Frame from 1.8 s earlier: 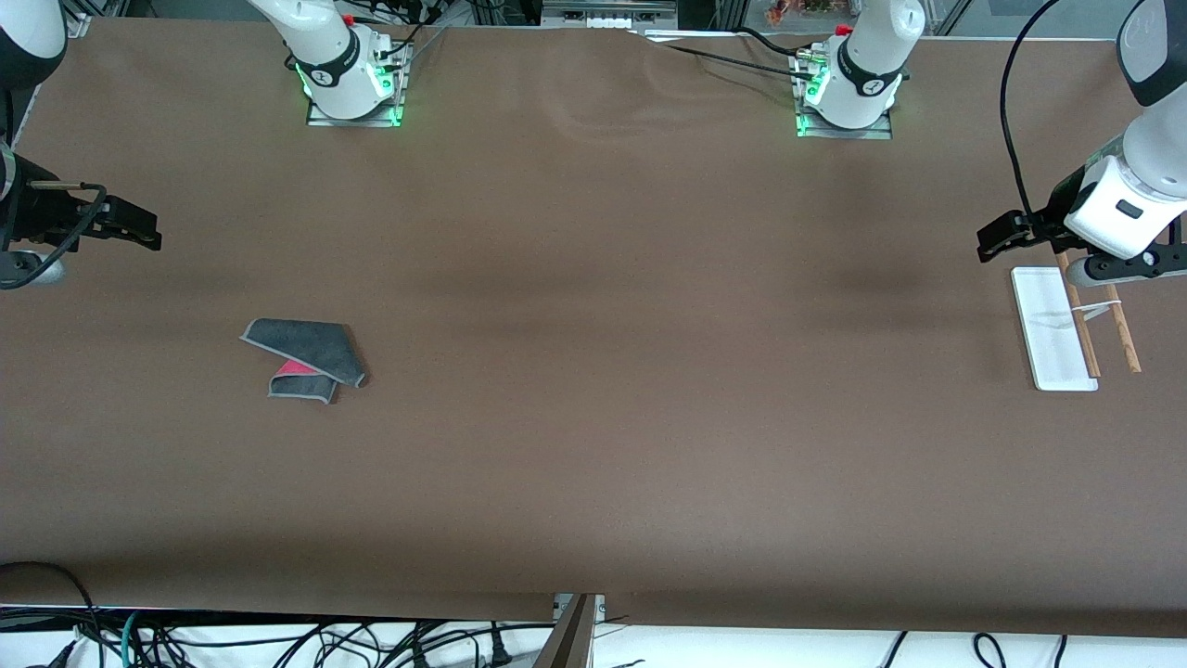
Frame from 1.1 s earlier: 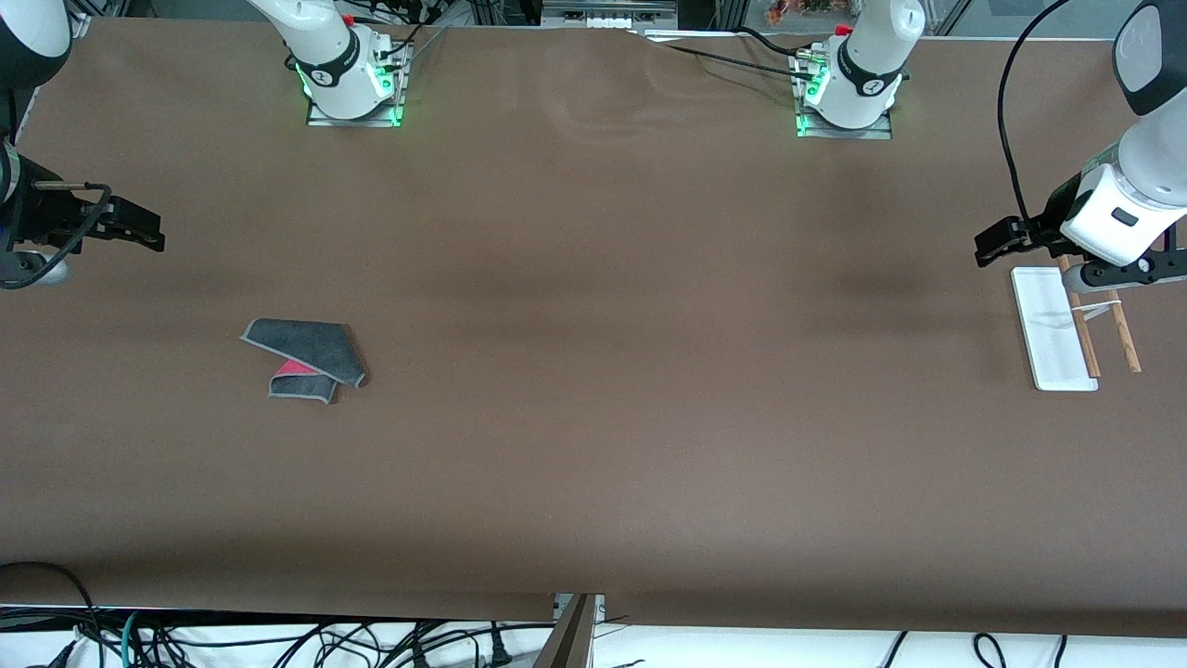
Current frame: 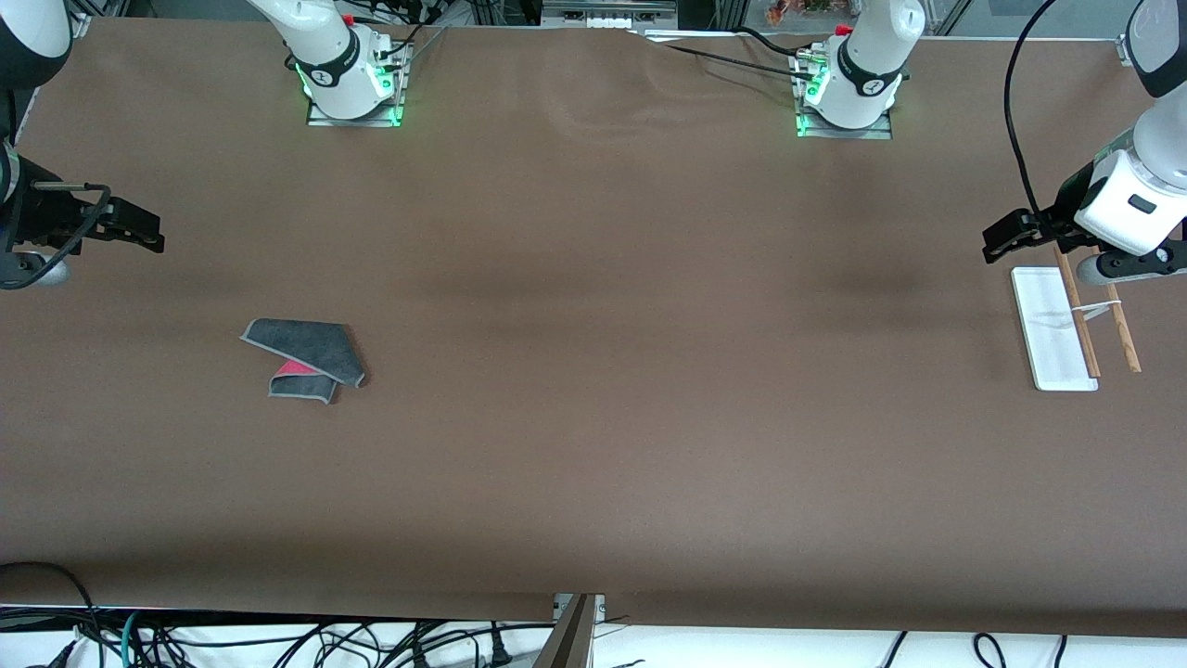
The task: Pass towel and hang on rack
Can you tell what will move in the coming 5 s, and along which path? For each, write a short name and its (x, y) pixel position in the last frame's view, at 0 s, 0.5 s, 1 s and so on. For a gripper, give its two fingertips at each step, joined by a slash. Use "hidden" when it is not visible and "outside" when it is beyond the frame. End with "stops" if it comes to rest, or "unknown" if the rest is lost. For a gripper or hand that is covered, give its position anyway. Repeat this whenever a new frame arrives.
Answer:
grey and pink towel: (308, 358) (308, 358) (308, 358) (308, 358) (308, 358) (308, 358) (308, 358) (308, 358) (308, 358) (306, 358) (332, 363)
robot's right gripper: (82, 247)/(158, 245) (82, 247)/(158, 246) (98, 259)/(171, 257) (154, 320)/(218, 318) (189, 372)/(244, 366) (196, 375)/(250, 368) (219, 373)/(269, 366) (232, 352)/(279, 344) (233, 342)/(278, 334) (258, 332)/(277, 329) (301, 339)/(302, 339)

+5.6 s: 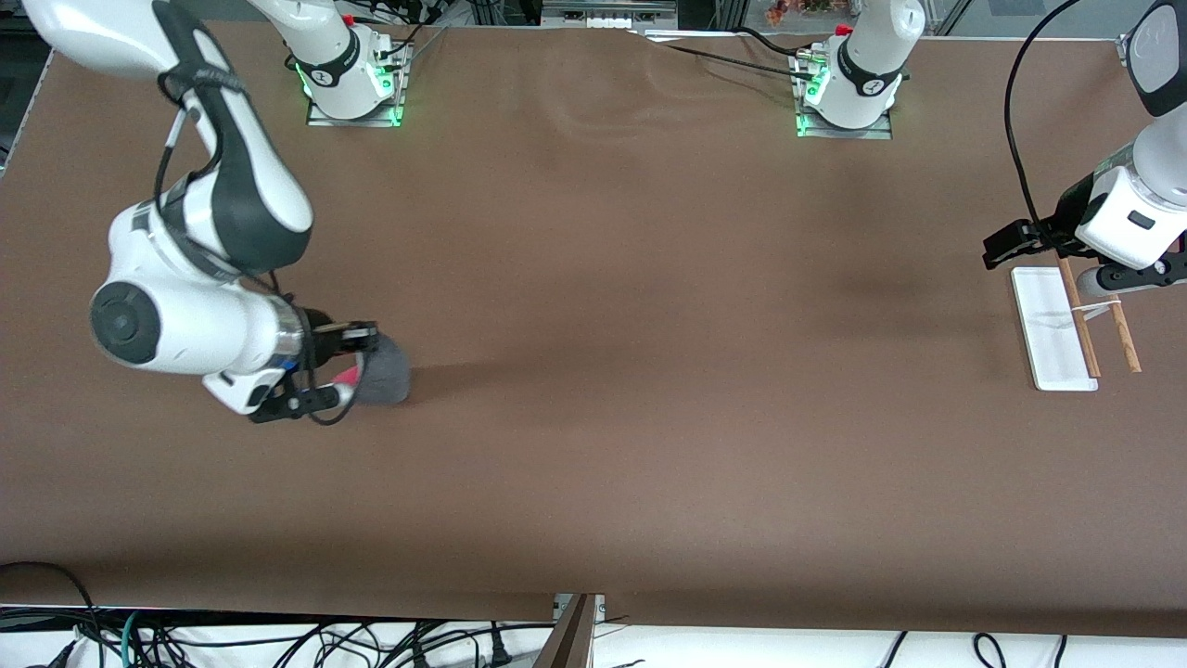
grey and pink towel: (367, 369) (476, 344) (580, 309) (600, 294) (617, 310) (624, 293) (628, 286) (636, 283) (644, 280) stops
robot's left gripper: (988, 261)/(1054, 250) (989, 261)/(1055, 250) (992, 262)/(1058, 250) (993, 262)/(1057, 250) (926, 251)/(989, 250) (833, 256)/(891, 265) (761, 314)/(808, 341) (748, 335)/(774, 380) (700, 312)/(717, 364) (724, 300)/(730, 356) (717, 286)/(719, 343)
robot's right gripper: (365, 346)/(366, 346) (485, 309)/(486, 309) (569, 271)/(570, 271) (602, 255)/(604, 255) (619, 257)/(620, 257) (629, 249)/(631, 249) (634, 244)/(636, 243) (642, 236)/(643, 236) (657, 228)/(658, 228) stops

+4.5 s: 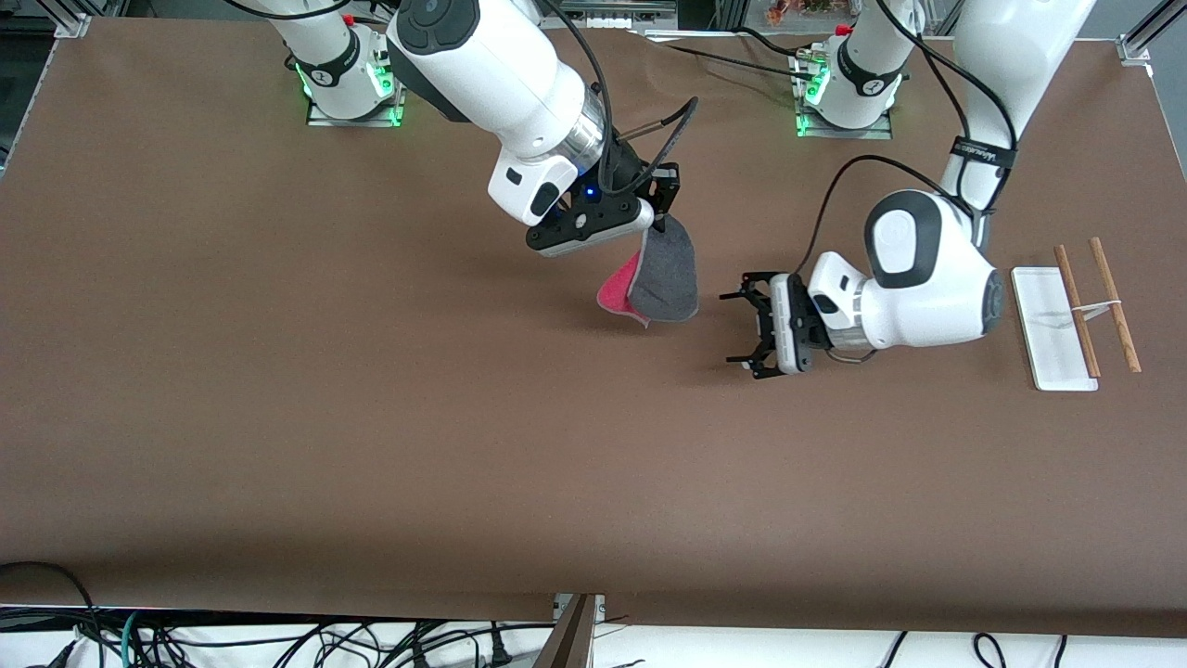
grey and pink towel: (653, 276) (651, 276) (650, 276) (649, 277) (651, 278) (662, 278) (698, 341) (772, 343) (853, 342) (931, 327) (1007, 314)
robot's left gripper: (722, 299)/(729, 355) (717, 287)/(720, 344) (674, 278)/(679, 335) (664, 292)/(666, 322) (668, 310)/(668, 311) (687, 315)/(687, 316) (700, 315)/(701, 316) (774, 326)/(774, 327) (875, 327)/(875, 328) (961, 310)/(962, 311) (1048, 291)/(1048, 292)
robot's right gripper: (658, 229)/(659, 228) (657, 229)/(659, 229) (657, 230)/(658, 229) (656, 231)/(658, 230) (656, 231)/(658, 230) (656, 231)/(658, 230) (626, 242)/(670, 231) (604, 248)/(670, 232) (508, 295)/(574, 285) (337, 357)/(405, 350) (161, 343)/(234, 340)

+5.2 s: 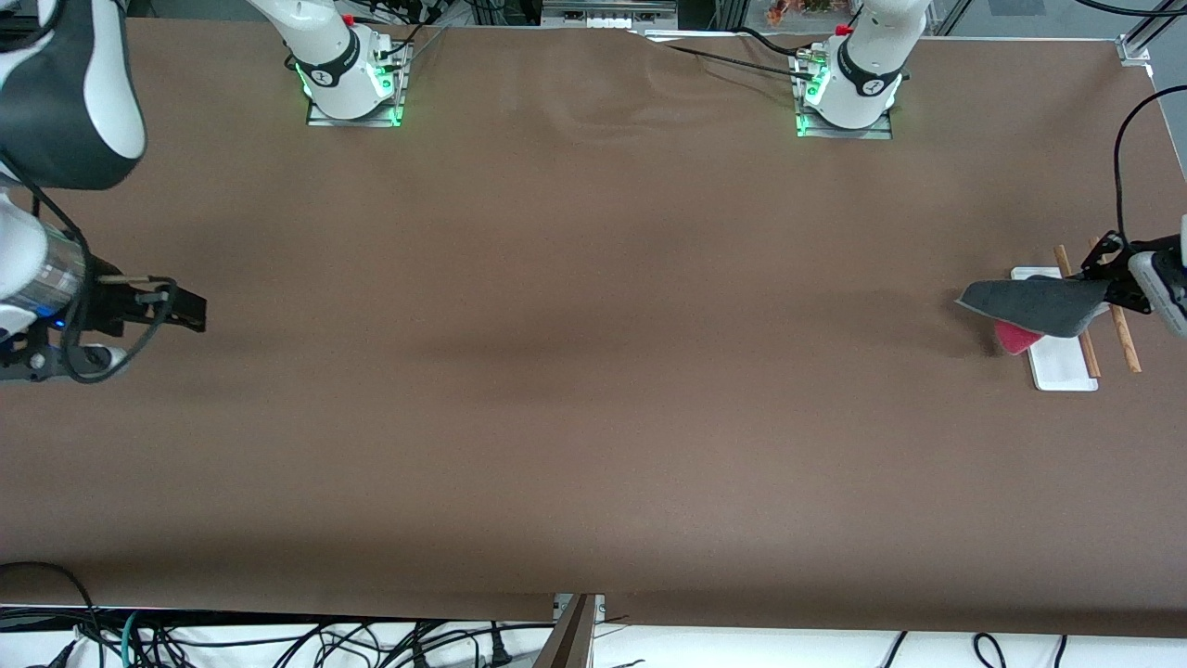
grey and pink towel: (1029, 310) (1067, 306) (1077, 309) stops
robot's left gripper: (1065, 284)/(1066, 285) (1106, 279)/(1107, 279) (1122, 286)/(1122, 286) (1157, 289)/(1157, 290) (1133, 283)/(1142, 300) outside outside outside (1126, 272)/outside (1030, 215)/(1102, 236) (1027, 201)/(1097, 212)
robot's right gripper: (125, 329)/(200, 325) (105, 286)/(182, 282) (39, 238)/(118, 240) (62, 241)/(140, 240) (65, 242)/(142, 240) stops

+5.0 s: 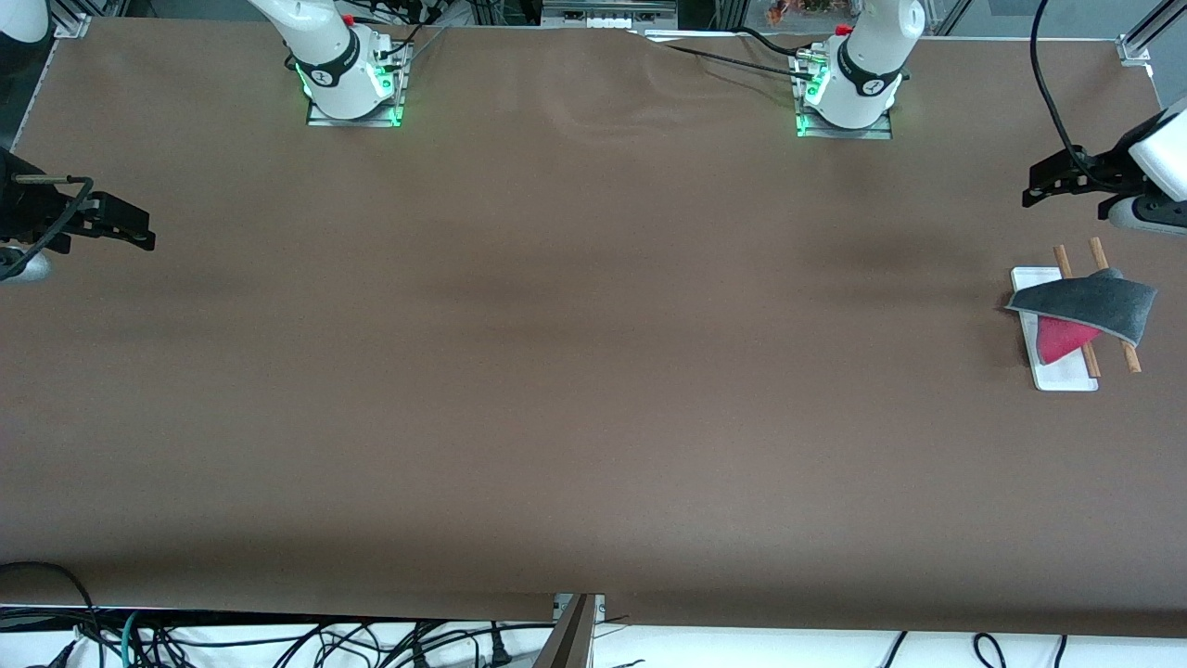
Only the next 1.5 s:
robot's left gripper: (1027, 201)/(1096, 212) (1005, 199)/(1075, 209) (1008, 198)/(1078, 206) (998, 188)/(1069, 195)

